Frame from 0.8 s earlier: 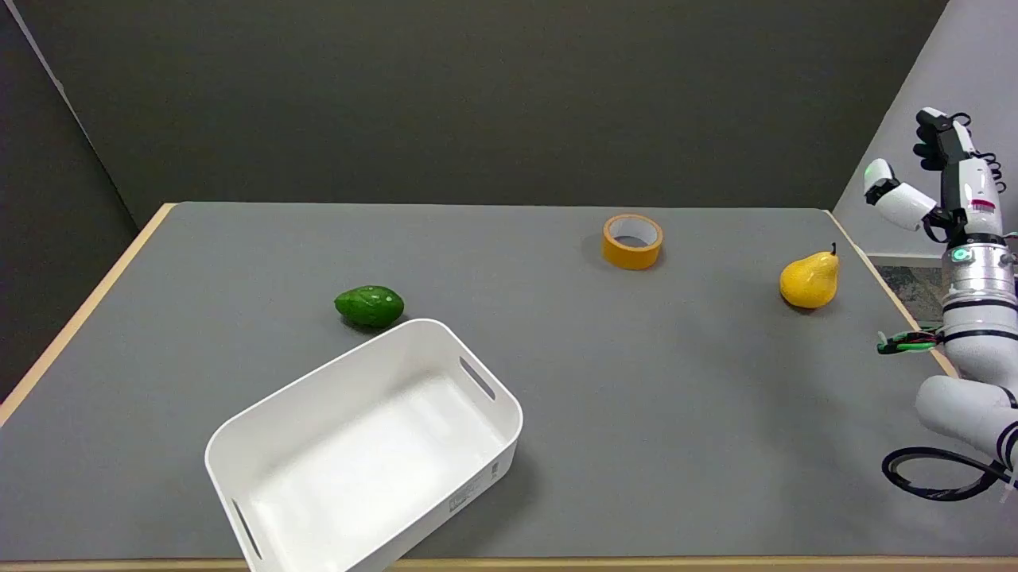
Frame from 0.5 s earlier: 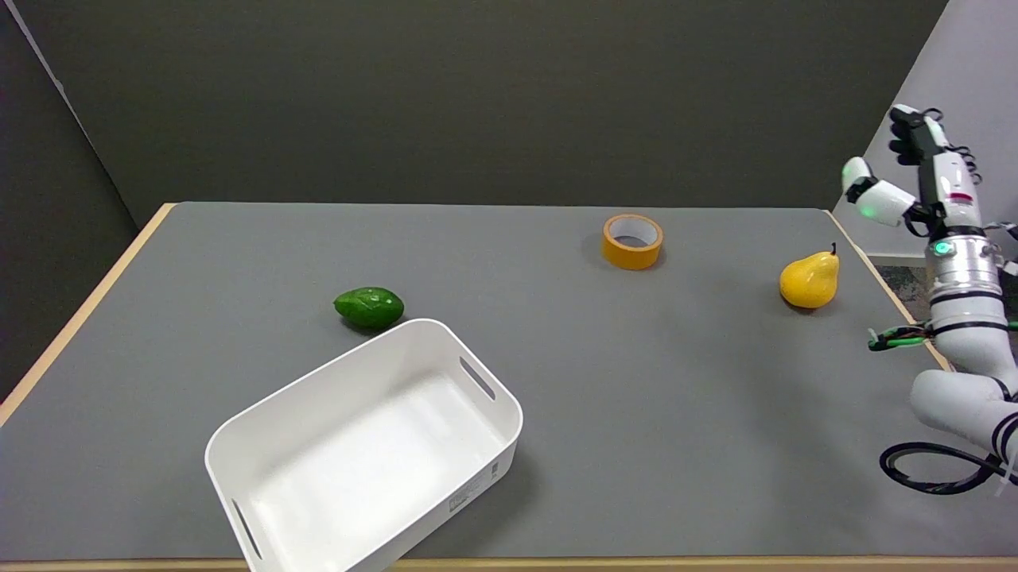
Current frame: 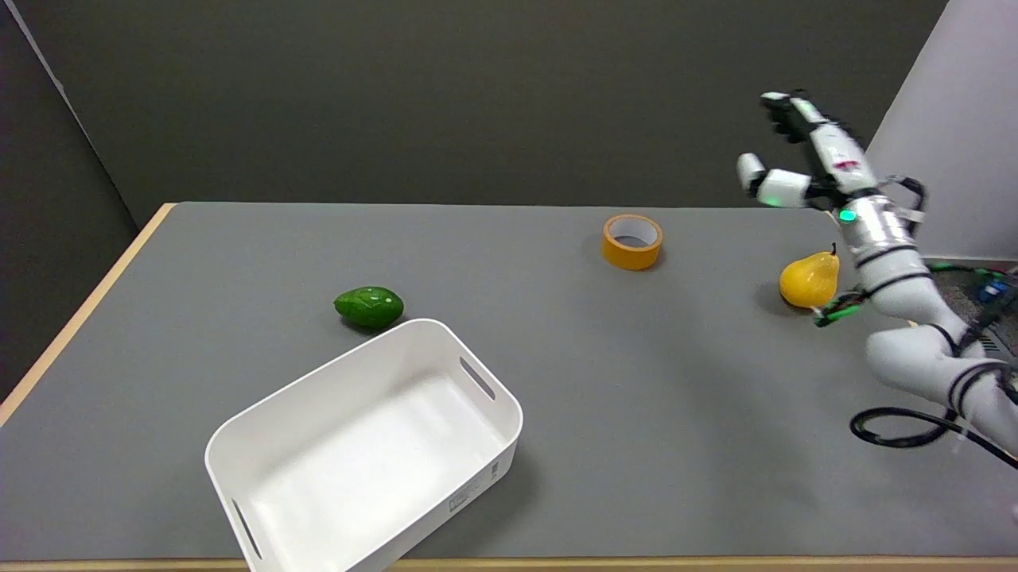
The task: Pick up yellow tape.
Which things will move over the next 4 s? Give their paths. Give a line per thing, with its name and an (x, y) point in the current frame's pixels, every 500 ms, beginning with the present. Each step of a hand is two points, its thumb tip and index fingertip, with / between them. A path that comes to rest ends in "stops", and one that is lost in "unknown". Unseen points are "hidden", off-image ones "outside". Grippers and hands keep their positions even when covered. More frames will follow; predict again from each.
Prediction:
yellow tape roll: (631, 241) (631, 241) (631, 241) (631, 241) (631, 241) (631, 242) (628, 245) (618, 249) (608, 230)
white robot hand: (744, 157)/(762, 97) (696, 197)/(710, 132) (648, 237)/(657, 166) (609, 268)/(615, 194) (608, 267)/(614, 196) (610, 262)/(614, 200) (608, 263)/(615, 214) (590, 271)/(618, 218) (581, 256)/(608, 199)

